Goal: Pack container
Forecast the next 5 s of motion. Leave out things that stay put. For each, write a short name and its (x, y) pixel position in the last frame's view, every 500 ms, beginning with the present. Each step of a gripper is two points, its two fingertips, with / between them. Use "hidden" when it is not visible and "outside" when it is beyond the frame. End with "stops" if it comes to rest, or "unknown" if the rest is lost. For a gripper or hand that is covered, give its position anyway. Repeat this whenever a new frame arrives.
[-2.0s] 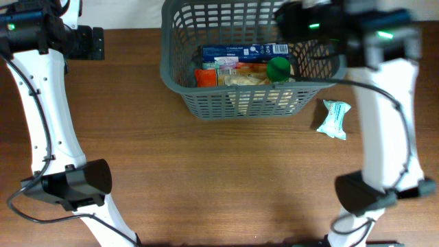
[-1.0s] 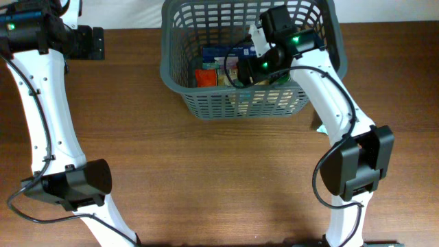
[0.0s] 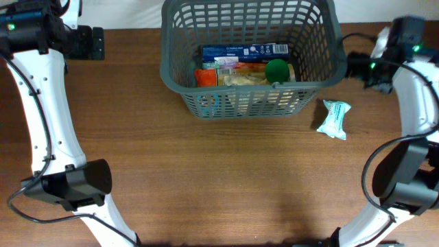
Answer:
teal wipes packet: (334, 119) (334, 119) (338, 115) (356, 93) (368, 41) (295, 36) (257, 55) (225, 71) (212, 74) (205, 76) (205, 76)
robot's right gripper: (341, 71)/(369, 81) (326, 101)/(350, 112) (328, 110)/(341, 116) (355, 87)/(357, 89) (367, 33)/(368, 34) (295, 31)/(297, 31) (250, 39)/(250, 39) (231, 70)/(253, 63) (253, 35)/(285, 23) (357, 1)/outside (397, 17)/outside

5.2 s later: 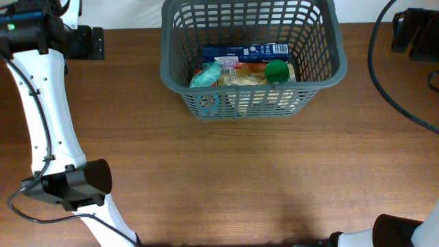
robot's left gripper: (58, 38)/(100, 44) (58, 38)/(100, 44) (58, 38)/(100, 44) (58, 38)/(100, 44) (58, 38)/(100, 44) (63, 37)/(104, 43) (71, 54)/(123, 65) (71, 118)/(124, 117) (98, 145)/(140, 145) (107, 151)/(146, 151) (107, 151)/(146, 151)
robot's right gripper: (397, 17)/outside (406, 27)/outside (343, 145)/(391, 143) (312, 165)/(348, 164) (310, 168)/(345, 166) stops

